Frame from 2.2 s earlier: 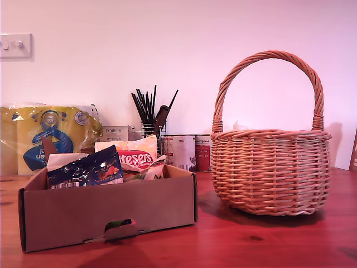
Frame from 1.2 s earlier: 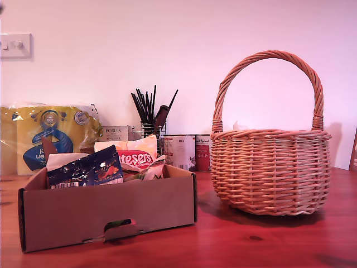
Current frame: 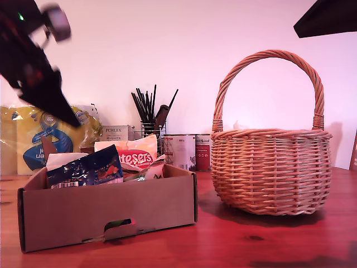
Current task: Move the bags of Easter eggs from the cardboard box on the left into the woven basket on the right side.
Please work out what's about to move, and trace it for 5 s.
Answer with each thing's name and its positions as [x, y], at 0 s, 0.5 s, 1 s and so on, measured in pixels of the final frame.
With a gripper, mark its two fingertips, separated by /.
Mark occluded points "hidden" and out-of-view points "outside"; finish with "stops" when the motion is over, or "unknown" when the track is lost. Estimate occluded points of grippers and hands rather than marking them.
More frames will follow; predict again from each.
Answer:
blue and green candy bag: [90, 188] [90, 188] [89, 188] [91, 175] [90, 180] [91, 183] [103, 157] [114, 130] [137, 99] [209, 58] [254, 67]
red Maltesers bag: [127, 171] [127, 171] [123, 171] [117, 171] [116, 171] stops
white Galaxy egg bag: [79, 185] [79, 185] [75, 185] [69, 187] [68, 188] [68, 189] [67, 191] [66, 192] stops
cardboard box: [107, 198] [107, 198] [107, 200] [110, 201] [111, 202] stops
left gripper: [77, 127]/[80, 123] [90, 160]/[95, 151] [87, 178]/[83, 161] [97, 172]/[93, 163] [102, 184]/[100, 175] [107, 192]/[105, 182] [117, 165]/[116, 157] [128, 138]/[127, 131] [151, 105]/[149, 100] [219, 58]/[218, 54] [264, 65]/[262, 62]
right gripper: [299, 37]/[294, 27] [299, 37]/[294, 26] [299, 37]/[294, 26] [299, 37]/[294, 26] [298, 36]/[293, 25] [297, 36]/[292, 25] [297, 36]/[292, 25] [297, 36]/[292, 25] [300, 35]/[295, 25] [317, 30]/[311, 20] [342, 17]/[335, 7]

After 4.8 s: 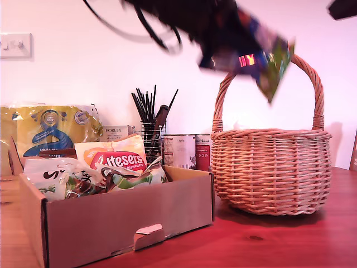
blue and green candy bag: [251, 51] [259, 91] [255, 106] [276, 143] [280, 147] stops
white Galaxy egg bag: [137, 191] [137, 191] [137, 191] [137, 191] [137, 191] [137, 191] [137, 191] [137, 191] [136, 196] [136, 201] [133, 195]
left gripper: [261, 51]/[259, 47] [269, 87]/[267, 83] [266, 107]/[267, 100] [274, 106]/[276, 100] [236, 100]/[232, 95] [186, 112]/[184, 107] [161, 146]/[162, 141] [137, 181]/[139, 174] [138, 195]/[139, 185] [139, 210]/[139, 195] [138, 198]/[137, 192]
right gripper: [335, 20]/[328, 9] [353, 13]/[346, 3] [353, 13]/[346, 3] [354, 13]/[347, 4] [355, 16]/[348, 6] [356, 19]/[348, 10] stops

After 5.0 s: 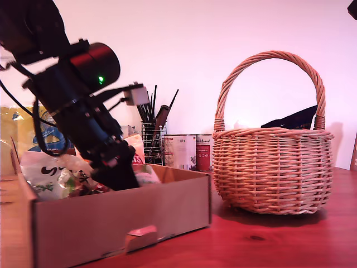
blue and green candy bag: [281, 147] [281, 147] [281, 147] [283, 148] [278, 153] [279, 154] [279, 155] [270, 154] [268, 155] [270, 156] [271, 156]
white Galaxy egg bag: [133, 195] [180, 98] [251, 56] [262, 102] [269, 104] [262, 133] [259, 146] [247, 149] hidden hidden hidden
woven basket: [273, 150] [273, 150] [273, 150] [274, 150] [267, 150] [267, 150] [267, 150] [259, 150] stops
left gripper: [138, 198]/[137, 192] [180, 99]/[180, 94] [253, 59]/[253, 54] [265, 104]/[267, 99] [271, 107]/[273, 103] [259, 126]/[263, 123] [253, 133]/[261, 131] [238, 140]/[247, 136] [247, 131]/[247, 128] [222, 113]/[220, 110] [160, 97]/[162, 93]

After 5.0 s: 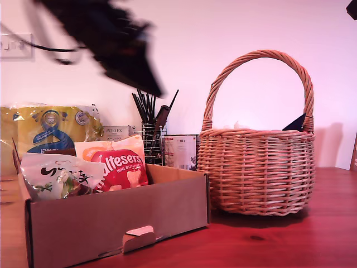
red Maltesers bag: [113, 171] [113, 171] [113, 171] [113, 171] [117, 169] [120, 172] [122, 174] [121, 166] [128, 89] [169, 92] [209, 94]
white Galaxy egg bag: [64, 193] [64, 193] [64, 193] [64, 193] [65, 193] [67, 195] [69, 196] [67, 193] [73, 195] stops
left gripper: [160, 97]/[162, 93] [94, 93]/[97, 88] [115, 119]/[118, 116] [120, 143]/[118, 139] [126, 161]/[122, 151] [130, 180]/[128, 170] [133, 193]/[132, 184] [131, 181]/[130, 175] [142, 102]/[142, 97] [181, 106]/[181, 100] [220, 109]/[221, 103]
right gripper: [354, 20]/[346, 10] [354, 20]/[346, 10] [352, 16]/[344, 5] [352, 16]/[344, 5] [350, 22]/[341, 11] [349, 22]/[340, 11] [348, 22]/[340, 11] [348, 22]/[340, 11] [348, 22]/[340, 11] [351, 25]/[344, 15] [354, 28]/[348, 19]

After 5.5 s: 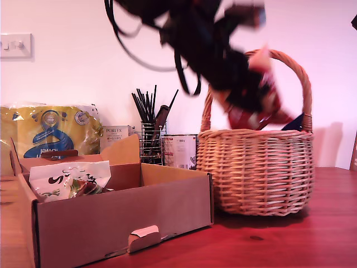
red Maltesers bag: [250, 96] [257, 111] [264, 126] [266, 135] [266, 140] stops
white Galaxy egg bag: [73, 195] [73, 195] [73, 195] [73, 195] [73, 195] [73, 195] [73, 195] [73, 195] [73, 198] [71, 205] [77, 198]
left gripper: [258, 112]/[261, 107] [261, 128]/[268, 121] [264, 143]/[275, 136] [259, 115]/[255, 108] [241, 91]/[223, 84] [179, 122]/[171, 116] [117, 154]/[118, 148] [98, 184]/[102, 165] [99, 208]/[100, 184] [93, 223]/[95, 206] [94, 212]/[97, 205]

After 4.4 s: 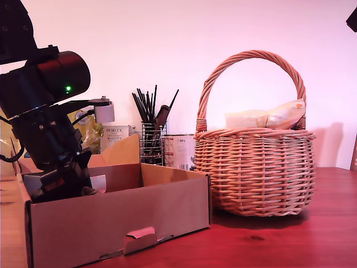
red Maltesers bag: [266, 140] [266, 140] [266, 140] [265, 139] [264, 138] [263, 138] [259, 146] [259, 151] stops
white Galaxy egg bag: [71, 205] [74, 208] [89, 161] [141, 129] [193, 96] [244, 64] [244, 106] [252, 116] stops
left gripper: [94, 223]/[96, 204] [91, 222]/[94, 214] [105, 173]/[108, 167] [160, 135]/[162, 129] [215, 97]/[216, 91] [271, 59]/[269, 53] [268, 100]/[266, 94] [273, 119]/[249, 113] [234, 55]/[239, 51] [145, 57]/[149, 53] [43, 51]/[47, 45]
right gripper: [354, 32]/[346, 22] [354, 32]/[346, 22] [354, 32]/[346, 22] [354, 32]/[346, 21] [354, 31]/[346, 21] [354, 31]/[345, 21] [354, 31]/[345, 21] [353, 31]/[345, 20] [340, 21]/[332, 11] outside outside

